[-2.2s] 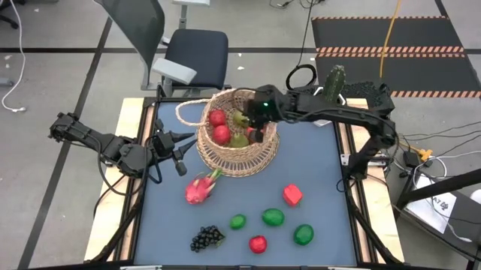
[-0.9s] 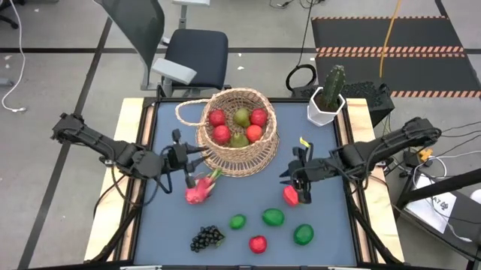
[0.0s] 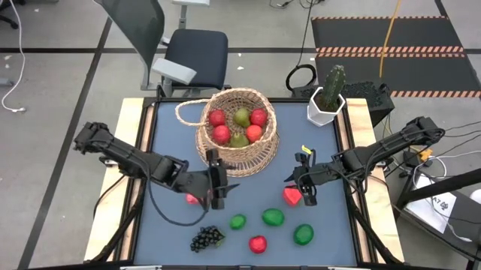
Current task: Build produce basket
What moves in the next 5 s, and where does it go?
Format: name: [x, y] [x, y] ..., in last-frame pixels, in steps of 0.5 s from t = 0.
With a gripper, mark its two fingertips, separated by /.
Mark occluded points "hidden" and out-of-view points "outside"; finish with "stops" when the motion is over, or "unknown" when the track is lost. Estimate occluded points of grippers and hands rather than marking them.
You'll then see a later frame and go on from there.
robot's left gripper: [237, 168]/[239, 184] [225, 178]/[228, 193] [215, 175]/[223, 190] [212, 171]/[222, 187] [208, 166]/[219, 181] [205, 168]/[217, 179] [211, 167]/[223, 179] [212, 170]/[223, 181] [215, 172]/[219, 177] [218, 174]/[218, 174] [216, 173]/[216, 173]

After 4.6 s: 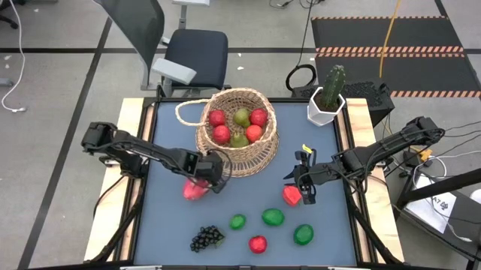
pink dragon fruit: [199, 186] [201, 184] [202, 181] [205, 176] [208, 169] [210, 153] [213, 135] [216, 119] [221, 114] [229, 117] [235, 119]
robot's left gripper: [218, 174]/[219, 174] [218, 173]/[218, 174] [219, 172]/[219, 173] [221, 167]/[221, 167] [221, 160]/[222, 160] [221, 143]/[221, 144] [225, 119]/[225, 119] [233, 100]/[233, 100] [237, 98]/[238, 99] [246, 102]/[247, 104] [245, 105]/[246, 106]

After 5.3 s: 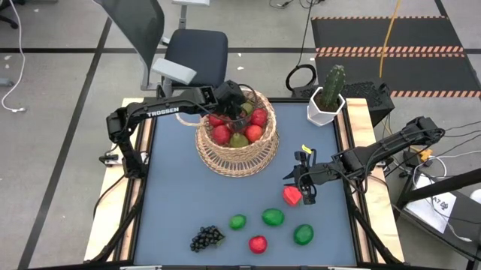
robot's left gripper: [240, 109]/[241, 110] [232, 101]/[237, 109] [228, 98]/[233, 105] [224, 105]/[226, 110] [216, 128]/[218, 132] [215, 143]/[216, 148] [214, 160]/[215, 165] [214, 183]/[214, 188] [214, 191]/[213, 196] [222, 191]/[222, 197] [223, 191]/[223, 196]
robot's right gripper: [284, 184]/[283, 179] [284, 184]/[283, 179] [284, 184]/[283, 179] [284, 184]/[283, 179] [284, 184]/[283, 179] [282, 188]/[281, 183] [275, 202]/[275, 197] [270, 219]/[270, 213] [273, 226]/[273, 220] [274, 236]/[273, 230] [277, 247]/[274, 235]

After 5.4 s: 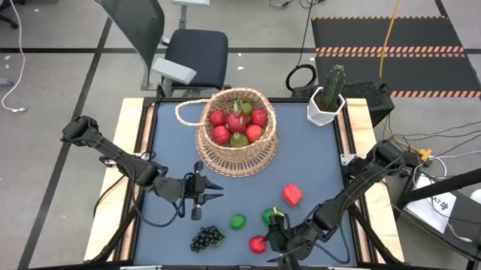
red apple: [258, 245] [258, 245] [258, 245] [258, 244] [257, 243] [257, 243] [256, 240] [259, 233] [263, 232] [262, 233] [259, 233]
robot's right gripper: [267, 261]/[262, 243] [263, 265]/[257, 241] [261, 260]/[255, 236] [261, 259]/[254, 236] [258, 254]/[253, 234] [258, 252]/[253, 237] [257, 251]/[251, 235] [261, 240]/[253, 225] [266, 241]/[258, 227] [265, 242]/[257, 226] [263, 245]/[255, 228]

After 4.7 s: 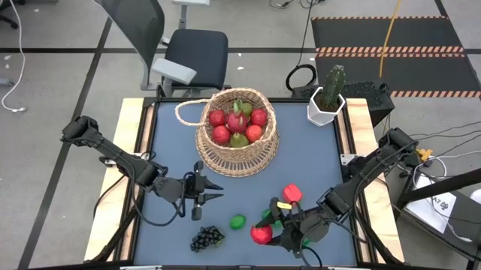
red apple: [262, 233] [257, 233] [260, 220] [262, 209] [262, 209] [261, 204] [259, 191] [258, 178] [250, 162] [241, 138] [240, 120]
robot's right gripper: [264, 243]/[256, 227] [260, 243]/[253, 226] [256, 225]/[255, 207] [260, 220]/[262, 202] [260, 220]/[261, 202] [260, 220]/[261, 202] [259, 214]/[261, 196] [255, 196]/[261, 179] [242, 173]/[251, 157] [236, 143]/[246, 127] [236, 123]/[243, 108]

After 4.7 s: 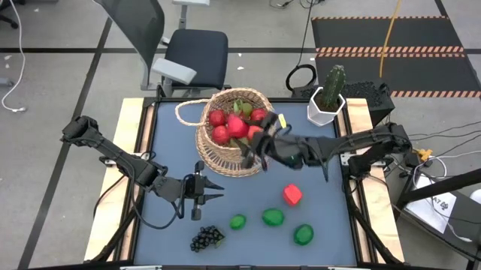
red apple: [238, 126] [241, 116] [245, 106] [251, 126] [253, 137] [253, 140] stops
robot's left gripper: [224, 189]/[224, 195] [224, 189]/[224, 195] [225, 187]/[225, 193] [225, 186]/[225, 192] [225, 186]/[225, 192] [225, 186]/[225, 192] [226, 185]/[225, 191] [228, 177]/[228, 183] [228, 177]/[228, 183] [233, 178]/[234, 184] [241, 180]/[241, 185]
robot's right gripper: [232, 135]/[241, 119] [239, 115]/[245, 101] [240, 116]/[244, 101] [240, 127]/[241, 113] [242, 129]/[242, 115] [241, 130]/[242, 113] [244, 134]/[245, 115] [272, 154]/[274, 133] [286, 184]/[288, 164] [294, 195]/[297, 178] [306, 200]/[307, 187]

